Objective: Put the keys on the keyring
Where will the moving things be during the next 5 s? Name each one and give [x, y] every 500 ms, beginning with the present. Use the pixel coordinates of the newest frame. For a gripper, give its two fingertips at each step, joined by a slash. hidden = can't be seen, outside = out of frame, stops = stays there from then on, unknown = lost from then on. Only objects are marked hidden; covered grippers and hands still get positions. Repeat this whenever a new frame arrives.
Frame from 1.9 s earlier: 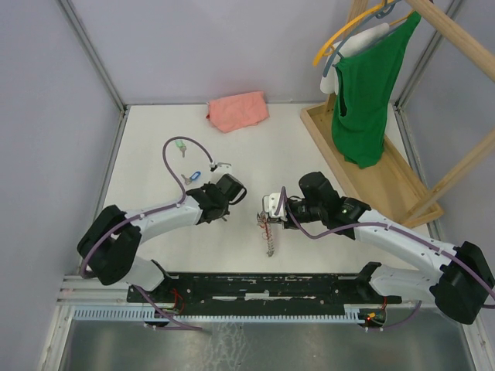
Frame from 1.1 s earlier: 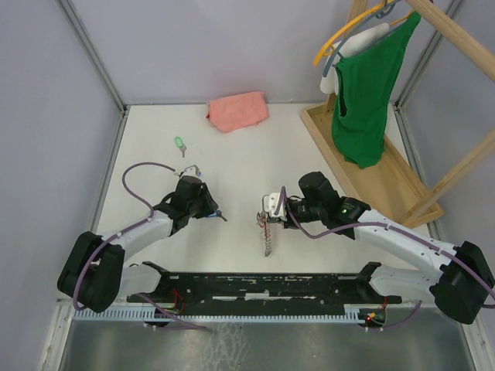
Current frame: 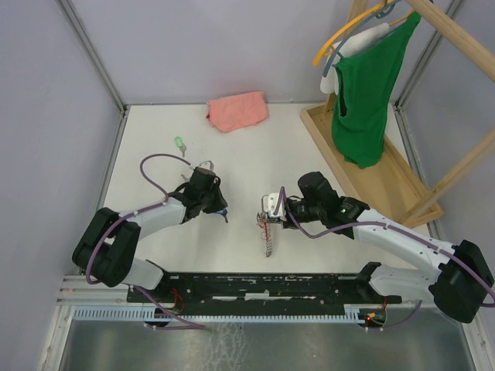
key with blue tag: [220, 214] [217, 216] [216, 215] [215, 215] [215, 215] [214, 215] [213, 215] [213, 215] hidden [237, 200] [250, 205]
red keyring with metal rings: [265, 233] [265, 232] [265, 232] [265, 232] [265, 232] [265, 232] [265, 232] [265, 229] [266, 223] [270, 219] [271, 221]
robot's left gripper: [224, 205]/[225, 204] [223, 207]/[226, 206] [223, 201]/[229, 202] [220, 208]/[225, 209] [217, 210]/[222, 211] [217, 208]/[218, 209] [216, 208]/[216, 208] [214, 207]/[214, 207] [224, 190]/[224, 190] [237, 186]/[237, 186] [255, 201]/[255, 201]
robot's right gripper: [267, 220]/[267, 220] [267, 220]/[267, 220] [267, 221]/[267, 221] [267, 221]/[267, 221] [267, 221]/[267, 221] [267, 221]/[267, 221] [267, 221]/[267, 221] [267, 220]/[267, 220] [269, 208]/[269, 208] [273, 203]/[273, 203] [273, 205]/[273, 205]

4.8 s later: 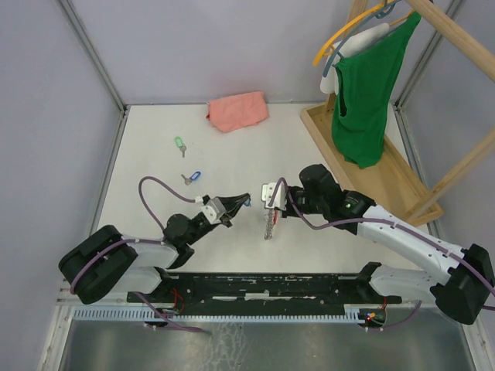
key with blue tag: [247, 202] [254, 211] [261, 219] stops
robot's left gripper: [250, 194]/[250, 194] [260, 212]/[260, 212] [261, 216]/[261, 216] stops

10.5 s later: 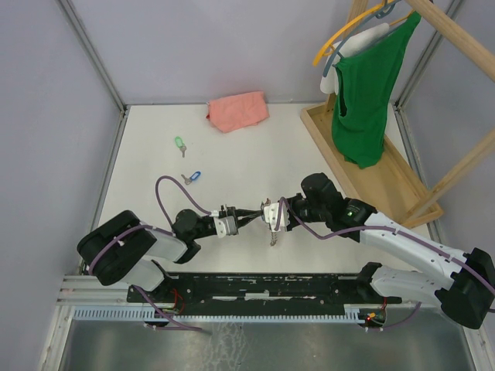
key with blue tag: [262, 216] [263, 216] [263, 215] [262, 212] [254, 204] [250, 212] [235, 216] stops
red keyring with metal rings: [270, 221] [271, 221] [270, 222] [268, 222] [266, 221] [269, 217] [280, 220] stops
robot's left gripper: [266, 212]/[266, 212] [267, 212]/[267, 212] [267, 212]/[267, 212] [265, 208]/[265, 208] [256, 197]/[256, 197] [252, 203]/[252, 203] [234, 208]/[234, 208] [236, 204]/[236, 204] [234, 199]/[241, 202] [235, 203]/[243, 206] [236, 206]/[242, 209]
robot's right gripper: [272, 210]/[272, 210] [272, 211]/[272, 211] [269, 212]/[269, 212] [268, 209]/[268, 209] [267, 210]/[267, 210] [271, 205]/[271, 205] [283, 204]/[283, 204] [284, 204]/[284, 204] [287, 206]/[287, 206] stops

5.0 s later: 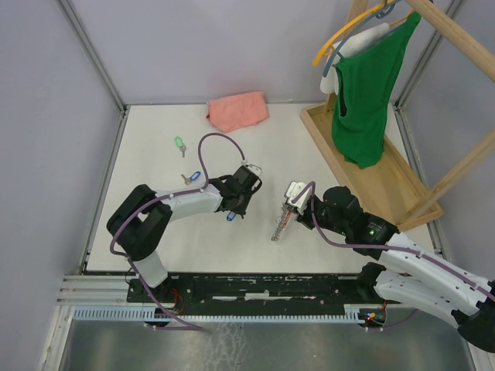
robot's left gripper: [236, 206]/[242, 209] [237, 207]/[237, 207] [232, 205]/[234, 205] stops

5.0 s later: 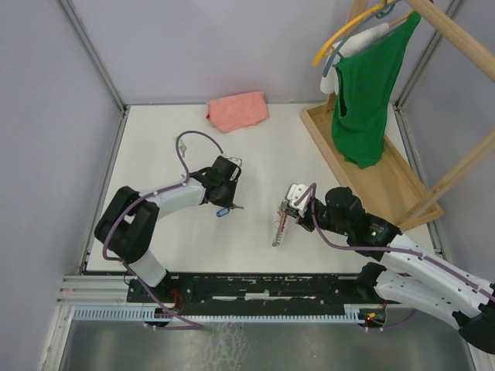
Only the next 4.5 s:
key with blue tag: [229, 210] [229, 211] [231, 207] [240, 200] [244, 205] [250, 211] [254, 214] stops
red keyring with metal rings: [281, 223] [281, 223] [280, 223] [278, 220] [273, 221] [268, 219] stops
robot's left gripper: [229, 204]/[230, 204] [229, 205]/[229, 205] [231, 197]/[231, 197] [239, 190]/[239, 190] [243, 194]/[243, 194] [252, 208]/[252, 208] [257, 212]/[257, 212] stops
robot's right gripper: [285, 211]/[285, 211] [285, 211]/[285, 211] [286, 211]/[286, 211] [282, 208]/[282, 208] [273, 210]/[273, 210] [270, 208]/[270, 208] [267, 206]/[267, 206] [266, 206]/[266, 206] [268, 208]/[268, 208] [271, 207]/[271, 207]

